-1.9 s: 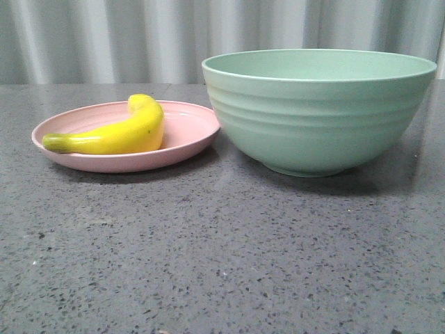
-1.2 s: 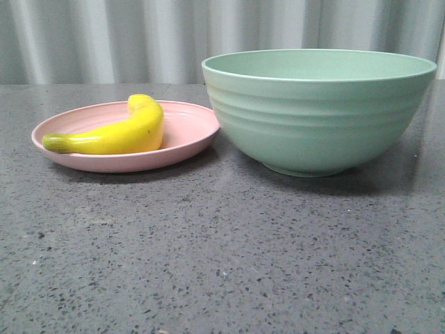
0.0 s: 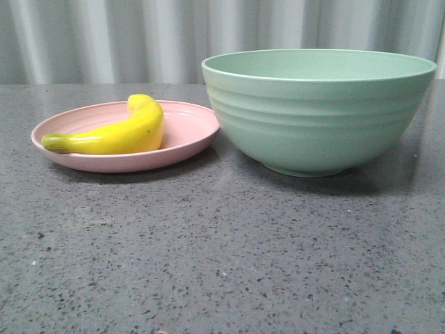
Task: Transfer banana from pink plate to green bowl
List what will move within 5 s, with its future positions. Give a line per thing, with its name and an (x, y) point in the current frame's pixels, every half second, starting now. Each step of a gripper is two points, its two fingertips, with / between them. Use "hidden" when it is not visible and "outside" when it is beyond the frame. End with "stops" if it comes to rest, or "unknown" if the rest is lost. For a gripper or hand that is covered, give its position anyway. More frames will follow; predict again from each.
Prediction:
black robot gripper: outside outside outside outside outside outside outside outside outside (129, 96)/(94, 87) (148, 130)/(111, 117)

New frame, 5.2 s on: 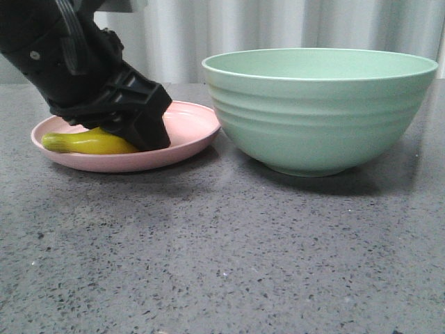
yellow banana: (118, 133) (119, 132) (118, 108) (120, 22) (193, 23) (266, 24) (296, 17) (296, 6) (309, 7) (322, 58) (325, 84)
black robot gripper: (157, 148)/(120, 132) (155, 148)/(125, 135) (151, 125)/(131, 112) (173, 39)/(144, 28) (265, 42)/(232, 29) (358, 45)/(320, 31) outside outside outside outside outside

